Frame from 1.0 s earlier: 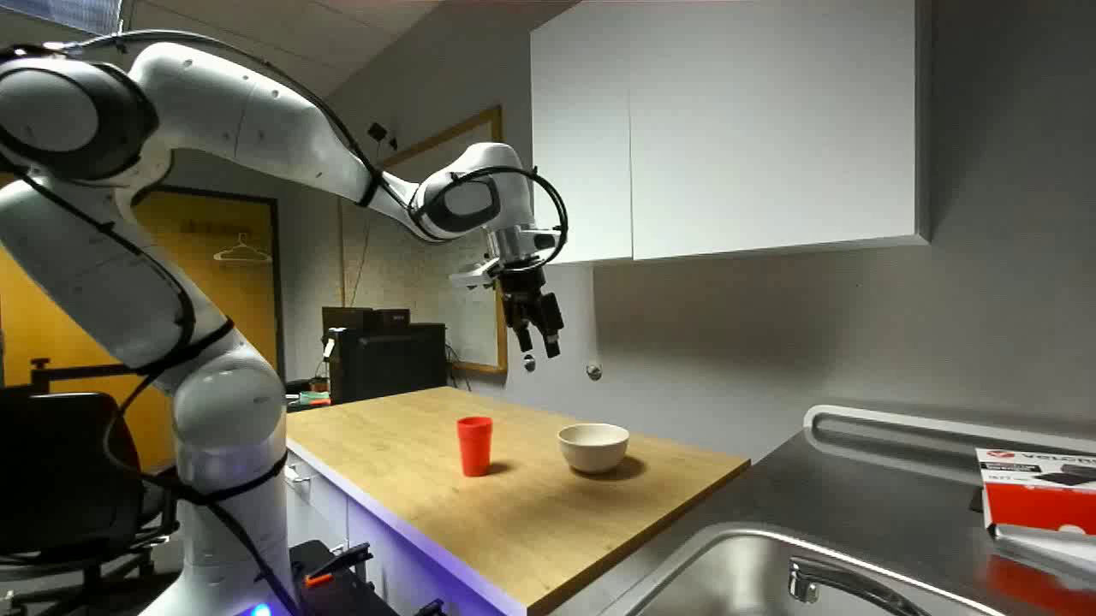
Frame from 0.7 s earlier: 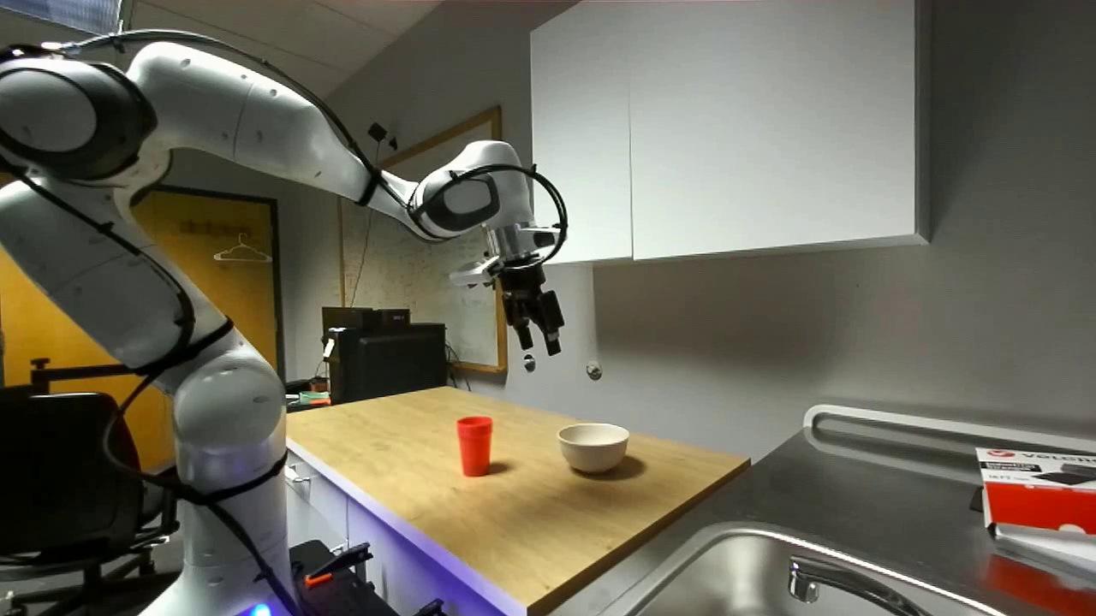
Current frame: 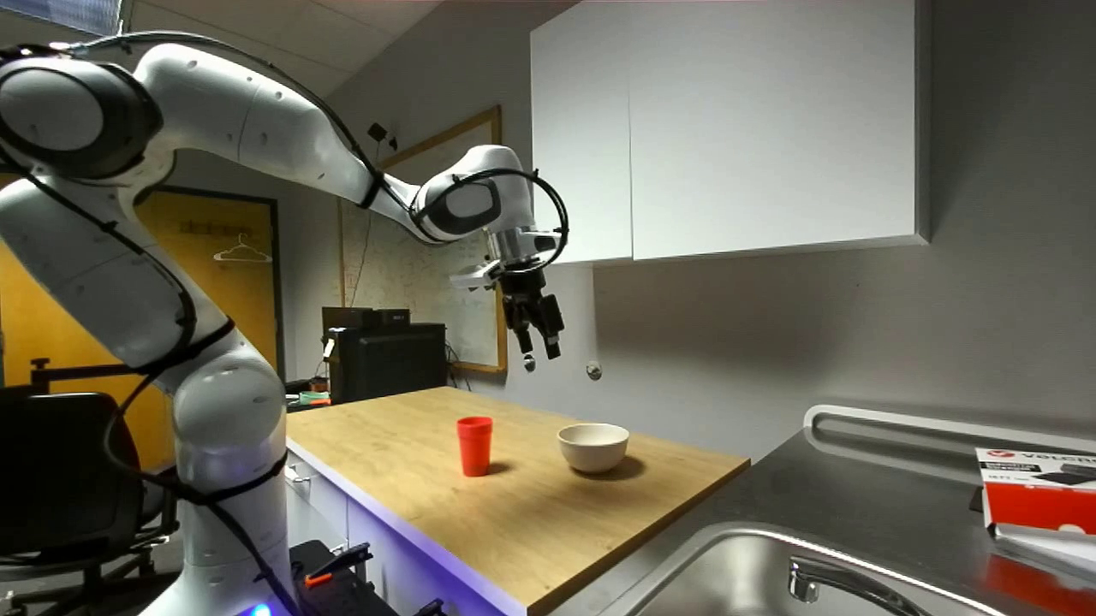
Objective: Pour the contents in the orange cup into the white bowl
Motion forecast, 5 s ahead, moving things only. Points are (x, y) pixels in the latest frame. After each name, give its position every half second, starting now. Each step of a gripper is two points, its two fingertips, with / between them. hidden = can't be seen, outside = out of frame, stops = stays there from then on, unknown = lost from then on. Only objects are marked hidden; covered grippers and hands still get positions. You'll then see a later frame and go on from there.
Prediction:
orange cup: (474, 445) (474, 445) (474, 445) (474, 445) (474, 445) (475, 444) (488, 438) (520, 393) (563, 361) (575, 371) (581, 376)
gripper: (555, 357)/(529, 352) (543, 375)/(516, 372) (511, 395)/(482, 397) (483, 408)/(452, 414) (476, 429)/(444, 433) (476, 443)/(459, 444) (478, 434)/(476, 434) (510, 390)/(508, 390) (550, 360)/(548, 361) (562, 367)/(560, 366) (572, 371)/(570, 369)

